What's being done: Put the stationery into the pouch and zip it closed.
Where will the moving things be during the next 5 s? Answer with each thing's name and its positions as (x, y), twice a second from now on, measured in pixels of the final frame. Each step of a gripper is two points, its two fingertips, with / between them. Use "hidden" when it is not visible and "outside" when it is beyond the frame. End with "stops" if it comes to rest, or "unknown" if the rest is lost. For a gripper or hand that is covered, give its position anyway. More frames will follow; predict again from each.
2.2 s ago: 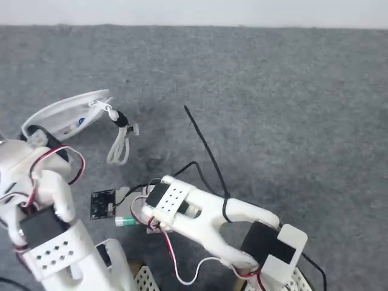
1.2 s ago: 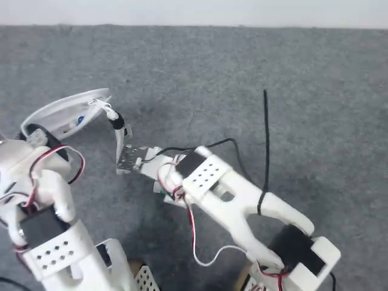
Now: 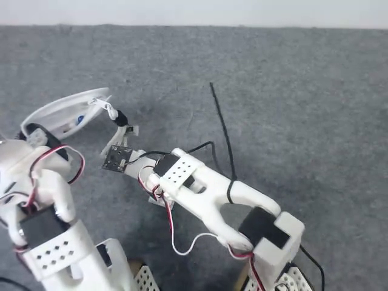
translucent zipper pouch: (68, 115) (90, 115) (113, 115) (128, 115) (131, 115) stops
green and white glue stick: (162, 193) (162, 179) (162, 164) (161, 149) (160, 132) (146, 118) (134, 109) (142, 112) (141, 115) (138, 117) (137, 117)
blue marker: (74, 123) (97, 122) (120, 120) (133, 119) hidden hidden hidden hidden hidden hidden hidden
beige pen: (69, 128) (90, 126) (112, 124) (127, 123) (129, 123) hidden hidden (130, 124) (127, 124) stops
light blue and cream pen: (72, 125) (94, 123) (116, 121) (130, 120) (133, 120) hidden hidden hidden hidden hidden hidden
left gripper: (25, 127)/(30, 124) (48, 122)/(53, 119) (71, 116)/(76, 115) (86, 113)/(91, 112) (89, 113)/(94, 112) stops
right gripper: (156, 196)/(163, 186) (155, 184)/(163, 172) (153, 171)/(164, 158) (149, 154)/(161, 139) (141, 130)/(155, 115) (127, 114)/(142, 101) (117, 104)/(131, 92) (127, 109)/(140, 96) (133, 118)/(154, 95) (135, 127)/(149, 113) (139, 117)/(145, 114)

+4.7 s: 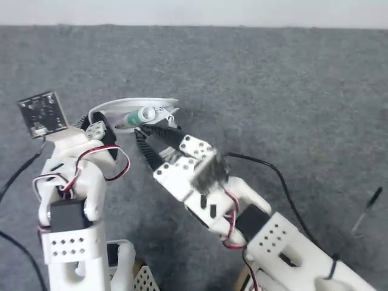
right gripper: (135, 129)/(140, 126) (142, 109)/(148, 107) (146, 117)/(151, 113) (150, 124)/(155, 119) (157, 136)/(162, 131) (164, 149)/(170, 144) (169, 143)/(175, 138) (174, 138)/(181, 132) (178, 133)/(187, 126) (173, 128)/(182, 120) (169, 122)/(178, 115)

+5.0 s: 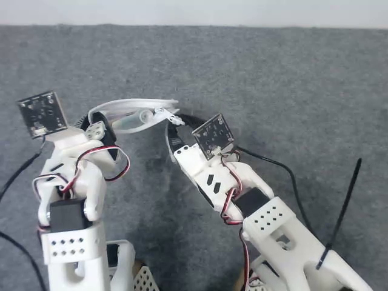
translucent zipper pouch: (133, 116) (133, 115) (133, 116) (133, 116) (133, 116) (133, 117) (134, 121) (144, 124) (161, 123) (199, 119) (214, 135)
green and white glue stick: (134, 119) (134, 119) (134, 120) (134, 120) (134, 120) (134, 121) (133, 125) (140, 130) (162, 132) hidden (221, 145)
beige pen: (124, 119) (124, 118) (124, 119) (124, 119) (124, 119) (124, 120) (124, 122) (123, 123) hidden hidden (217, 129)
left gripper: (91, 113)/(96, 112) (90, 114)/(96, 113) (90, 115)/(96, 113) (90, 115)/(96, 113) (90, 115)/(96, 113) (91, 115)/(96, 113) (92, 114)/(98, 114) (112, 115)/(118, 117) (159, 120)/(165, 122) (179, 114)/(204, 132) (171, 108)/(199, 128)
right gripper: (169, 122)/(178, 115) (168, 121)/(178, 113) (167, 122)/(184, 109) (170, 130)/(184, 118) (169, 127)/(185, 115) (170, 131)/(183, 120) (169, 152)/(177, 144) (166, 179)/(174, 171) (173, 191)/(182, 182) (179, 188)/(192, 177) (192, 176)/(204, 165)

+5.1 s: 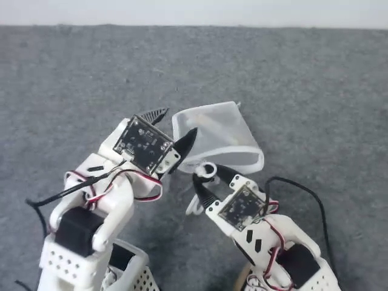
translucent zipper pouch: (217, 138) (231, 127) (237, 122) (237, 121) (238, 121) (236, 118) stops
green and white glue stick: (221, 145) (233, 129) (237, 123) (237, 123) (236, 123) (234, 121) hidden hidden hidden hidden hidden
beige pen: (217, 129) (221, 121) (222, 118) (223, 118) (224, 118) (223, 117) hidden hidden hidden hidden hidden
light blue and cream pen: (213, 132) (221, 125) hidden hidden hidden hidden hidden hidden hidden hidden hidden
left gripper: (169, 107)/(198, 127) (180, 131)/(204, 155) (195, 138)/(213, 159) (213, 135)/(224, 149) (230, 131)/(235, 139) (227, 129)/(231, 135) stops
right gripper: (194, 173)/(206, 163) (222, 153)/(236, 146) (234, 144)/(248, 139) (235, 144)/(248, 138) (235, 144)/(249, 138) (243, 134)/(257, 129) (252, 125)/(264, 121) (263, 116)/(274, 113) (277, 108)/(287, 105) (290, 103)/(301, 100) (299, 99)/(309, 97)

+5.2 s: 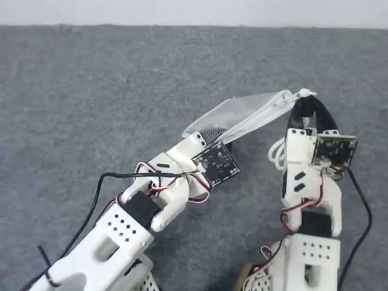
translucent zipper pouch: (239, 116) (237, 121) (219, 97) (190, 78) (180, 77) (184, 89) (191, 101) (214, 135) (219, 167) (217, 175) (217, 175)
blue marker: hidden hidden hidden hidden hidden hidden hidden (209, 181) (205, 188) (202, 193) (202, 193)
left gripper: (229, 129)/(232, 134) (226, 133)/(229, 138) (198, 116)/(204, 123) (168, 100)/(176, 106) (167, 99)/(174, 105) (174, 103)/(182, 108) (185, 109)/(193, 114) (187, 115)/(212, 127) (183, 113)/(215, 126) (165, 101)/(179, 105) (143, 96)/(147, 96)
right gripper: (301, 98)/(311, 96) (304, 101)/(316, 98) (293, 110)/(327, 108) (286, 110)/(324, 109) (274, 115)/(310, 110) (274, 115)/(310, 111) (273, 115)/(309, 111) (273, 113)/(309, 109) (273, 113)/(309, 109) (274, 113)/(291, 111) (275, 115)/(280, 115)

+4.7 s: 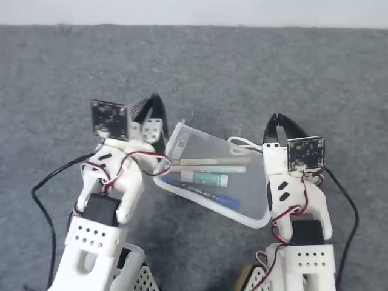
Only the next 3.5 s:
left gripper: (154, 93)/(158, 93) (136, 98)/(139, 98) (135, 110)/(145, 110) (140, 121)/(152, 121) (145, 139)/(156, 139) (145, 157)/(155, 158) (141, 172)/(150, 172) (139, 183)/(147, 184)
right gripper: (275, 113)/(279, 113) (276, 116)/(280, 116) (270, 138)/(275, 138) (266, 166)/(271, 166) (268, 178)/(273, 178) stops

